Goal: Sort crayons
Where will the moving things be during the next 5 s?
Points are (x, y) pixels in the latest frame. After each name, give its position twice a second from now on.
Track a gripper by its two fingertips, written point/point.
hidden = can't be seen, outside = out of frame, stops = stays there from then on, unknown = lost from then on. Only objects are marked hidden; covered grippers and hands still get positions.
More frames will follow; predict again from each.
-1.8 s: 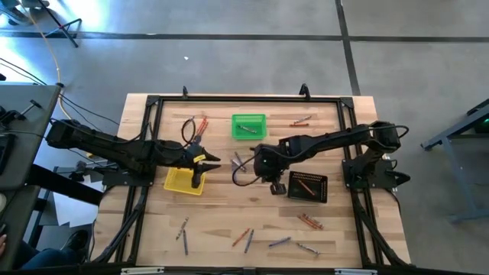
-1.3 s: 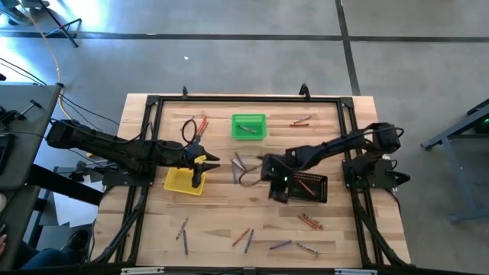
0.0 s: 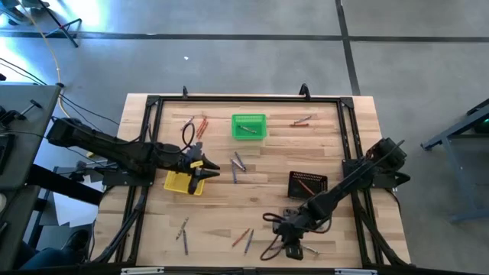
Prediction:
blue crayon: hidden (280, 246) hidden hidden hidden hidden hidden hidden hidden hidden (248, 152)
robot's left gripper: (220, 171)/(220, 175) (218, 183)/(217, 188) (216, 189)/(214, 194) (213, 195)/(211, 200) (211, 198)/(209, 203) (212, 197)/(210, 202) (212, 197)/(210, 202) (212, 197)/(210, 202) (212, 197)/(210, 202) (213, 192)/(212, 197) (216, 165)/(217, 170)
robot's right gripper: (283, 248)/(282, 242) (283, 242)/(283, 236) (289, 244)/(288, 237) (283, 247)/(282, 241) (282, 249)/(281, 243) (280, 241)/(280, 240) (279, 243)/(279, 243) (274, 221)/(274, 221) (273, 172)/(273, 172) (252, 150)/(252, 150) (247, 154)/(247, 154)

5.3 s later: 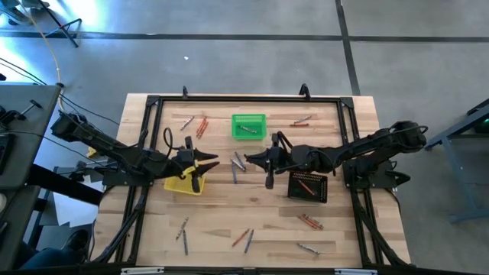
robot's left gripper: (219, 157)/(220, 162) (222, 150)/(223, 158) (222, 139)/(224, 149) (229, 145)/(230, 155) (242, 148)/(243, 158) (243, 148)/(244, 159) (244, 145)/(244, 156) (244, 145)/(244, 156) (251, 147)/(251, 158) (256, 151)/(256, 153) (256, 153)/(256, 153)

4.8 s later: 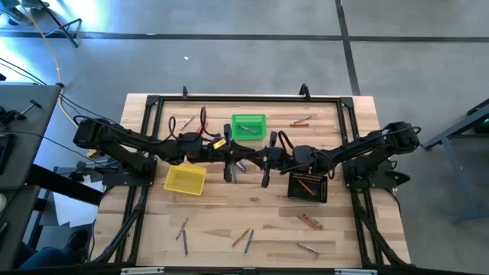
blue crayon: (244, 153) (241, 152) hidden hidden hidden (195, 180) stops
robot's left gripper: (256, 152)/(256, 153) (253, 152)/(253, 152) (224, 145)/(224, 145) (196, 162)/(196, 162) (195, 166)/(197, 168) (215, 170)/(216, 173) (221, 164)/(221, 169) (206, 146)/(207, 151) (186, 129)/(189, 133) (184, 125)/(187, 129) (183, 124)/(186, 128)
robot's right gripper: (243, 154)/(243, 154) (244, 156)/(245, 152) (251, 154)/(254, 148) (253, 157)/(256, 151) (254, 158)/(257, 152) (254, 163)/(257, 158) (243, 168)/(247, 163) (233, 161)/(238, 157) (239, 160)/(244, 156) stops

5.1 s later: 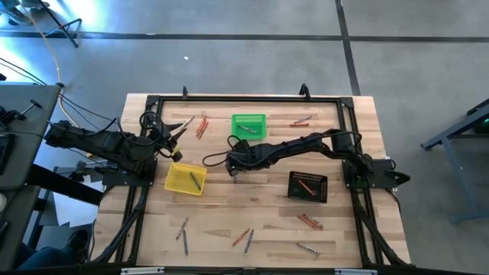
robot's left gripper: (183, 124)/(186, 128) (183, 124)/(186, 128) (183, 124)/(186, 128) (183, 124)/(186, 128) (183, 124)/(186, 128) (183, 124)/(186, 128) (183, 124)/(186, 128) (183, 124)/(186, 128) (183, 124)/(186, 128) (183, 125)/(185, 128) (172, 115)/(176, 118)
robot's right gripper: (239, 159)/(244, 157) (238, 161)/(243, 158) (239, 159)/(244, 157) (242, 158)/(242, 158) (241, 159)/(242, 159) (242, 161)/(242, 161) (240, 163)/(243, 161) (242, 162)/(243, 161) (242, 161)/(242, 161) (239, 158)/(239, 158) (205, 159)/(205, 159)

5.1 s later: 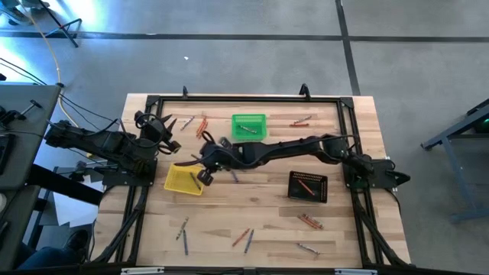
blue crayon: hidden (189, 173) (189, 176) (184, 180) stops
robot's right gripper: (201, 160)/(201, 160) (190, 171)/(190, 171) (189, 176)/(192, 171) (219, 174)/(222, 170) (230, 174)/(234, 171) (232, 176)/(236, 173) (233, 180)/(237, 177) (233, 179)/(236, 177) (233, 179)/(233, 178) (230, 178)/(230, 177) (211, 175)/(211, 175)

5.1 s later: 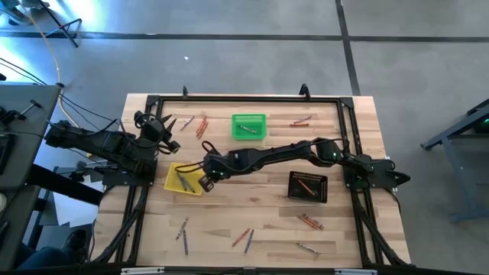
blue crayon: hidden (189, 169) (187, 174) (188, 180) stops
robot's left gripper: (172, 115)/(176, 118) (172, 115)/(176, 118) (172, 115)/(176, 118) (172, 115)/(176, 118) (172, 115)/(176, 119) (174, 117)/(178, 121) (189, 125)/(192, 129) (230, 158)/(231, 162) (234, 163)/(234, 167) (238, 159)/(237, 164) (236, 160)/(235, 166)
robot's right gripper: (208, 173)/(208, 173) (192, 171)/(192, 171) (189, 179)/(191, 175) (230, 167)/(234, 163) (235, 161)/(239, 157) (235, 164)/(239, 160) (261, 162)/(264, 157) (268, 180)/(271, 175) (279, 197)/(283, 192) (287, 198)/(290, 193) (289, 198)/(292, 193)

